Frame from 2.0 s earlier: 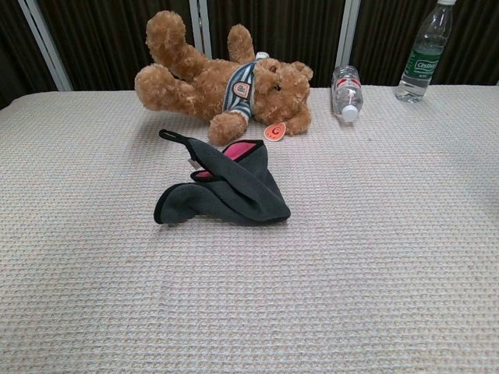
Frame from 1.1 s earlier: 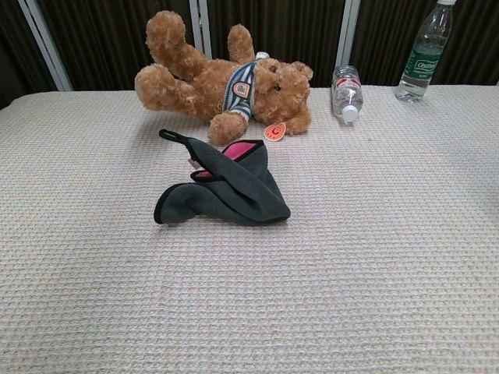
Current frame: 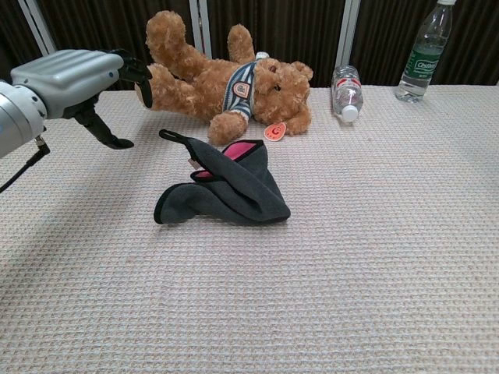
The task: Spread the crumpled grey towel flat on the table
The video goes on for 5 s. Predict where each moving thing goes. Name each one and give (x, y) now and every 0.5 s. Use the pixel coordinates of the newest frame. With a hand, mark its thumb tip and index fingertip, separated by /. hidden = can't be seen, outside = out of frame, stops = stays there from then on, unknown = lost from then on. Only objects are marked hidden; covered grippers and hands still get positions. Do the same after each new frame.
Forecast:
grey and pink towel: (230, 187) (230, 187) (229, 185) (228, 182) (237, 155) (268, 97) (333, 66) (316, 74) (366, 110) (372, 129) (372, 129)
left robot hand: (133, 145)/(149, 106) (171, 145)/(182, 118) (187, 139)/(191, 125) (183, 126)/(185, 121) (205, 83)/(206, 78) outside outside outside outside outside outside
right robot hand: outside outside outside outside outside outside outside outside outside (497, 170)/(481, 106) (483, 178)/(465, 117)

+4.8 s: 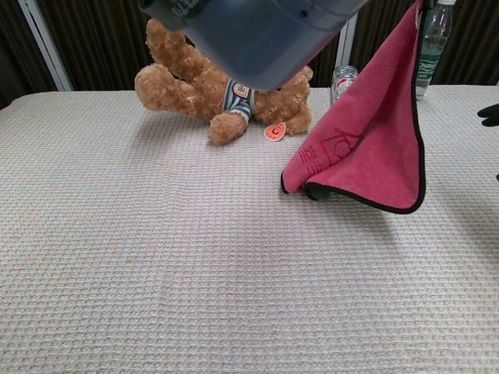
grey and pink towel: (370, 131) (376, 127) (378, 126) (380, 124) (376, 122) (377, 125) (380, 119) (370, 84) (349, 80) (344, 72) (347, 77)
right robot hand: (497, 178)/(478, 114) (462, 178)/(447, 121) (435, 185)/(424, 133) (411, 193)/(405, 147) (403, 198)/(405, 165) (408, 185)/(410, 178) (434, 169)/(437, 164) (449, 114)/(452, 110) (443, 38)/(446, 35) outside (440, 23)/(444, 19)

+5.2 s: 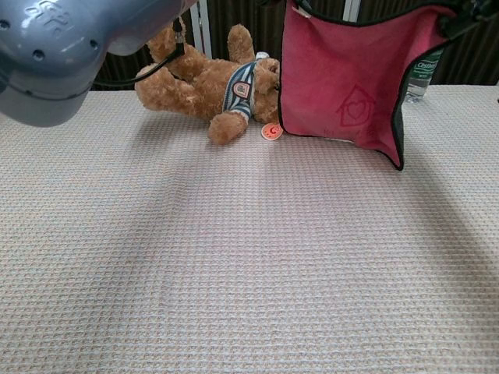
grey and pink towel: (349, 83) (347, 139) (347, 158) (356, 185) (355, 203) (356, 214) (353, 219) (351, 224) (364, 230) (370, 232) (370, 232)
left robot hand: outside (238, 116)/(237, 111) (215, 144)/(214, 140) (195, 172)/(193, 168) (196, 198)/(194, 193) (219, 231)/(217, 226) (218, 245)/(220, 233) (211, 252)/(235, 208) (182, 215)/(205, 171) (174, 217)/(197, 172) (177, 235)/(202, 186)
right robot hand: (440, 23)/(444, 19) (453, 112)/(456, 106) (464, 153)/(456, 143) (485, 193)/(474, 183) (490, 226)/(479, 216) (487, 242)/(476, 230) (485, 251)/(469, 230) (497, 246)/(458, 186) outside outside outside

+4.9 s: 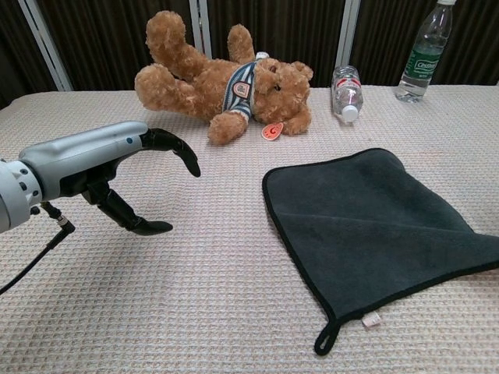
grey and pink towel: (370, 232) (370, 232) (370, 232) (370, 232) (370, 232) (368, 235) (363, 249) (352, 259) (338, 266) stops
left robot hand: (172, 228)/(198, 176) (200, 264)/(218, 224) (275, 297)/(293, 256) (315, 314)/(331, 273) (323, 304)/(332, 283) (317, 297)/(322, 289) (265, 311)/(274, 302) (243, 320)/(252, 311) (200, 348)/(225, 312) (193, 305)/(238, 242) (203, 212)/(234, 172)

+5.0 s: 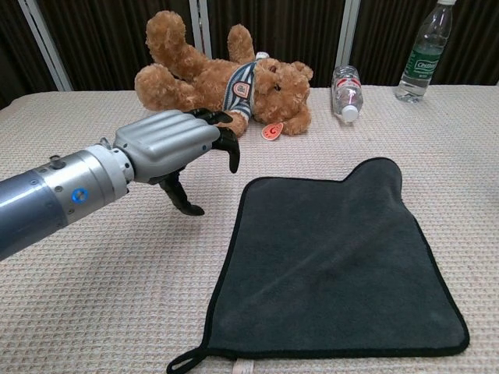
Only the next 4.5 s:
grey and pink towel: (337, 266) (337, 266) (337, 266) (338, 266) (337, 266) (324, 266) (307, 259) stops
left robot hand: (203, 212)/(234, 172) (227, 199)/(246, 168) (259, 196)/(279, 168) (271, 202)/(288, 178) (259, 192)/(266, 182) (223, 192)/(232, 183) (200, 185)/(209, 175) (186, 201)/(214, 164) (169, 173)/(199, 121) (8, 175)/(0, 113)

